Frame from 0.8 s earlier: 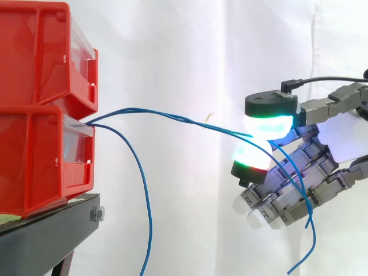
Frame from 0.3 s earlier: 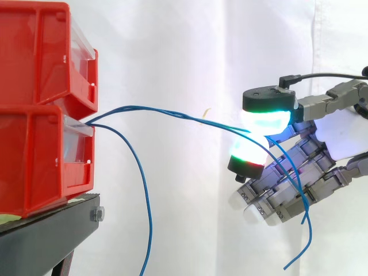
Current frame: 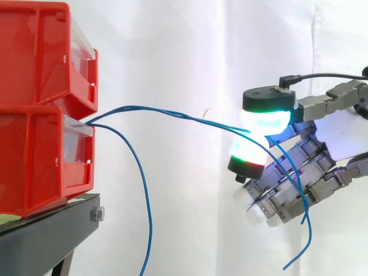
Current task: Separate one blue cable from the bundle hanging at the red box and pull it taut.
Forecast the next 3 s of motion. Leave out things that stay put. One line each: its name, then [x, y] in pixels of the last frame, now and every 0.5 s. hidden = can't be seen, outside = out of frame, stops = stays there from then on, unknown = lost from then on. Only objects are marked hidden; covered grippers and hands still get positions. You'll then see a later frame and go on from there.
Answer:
blue cable: [229, 130] [229, 130] [233, 121] [223, 135] [221, 137] stops
robot's hand: [259, 160] [268, 157] [295, 142] [265, 158] [270, 156] stops

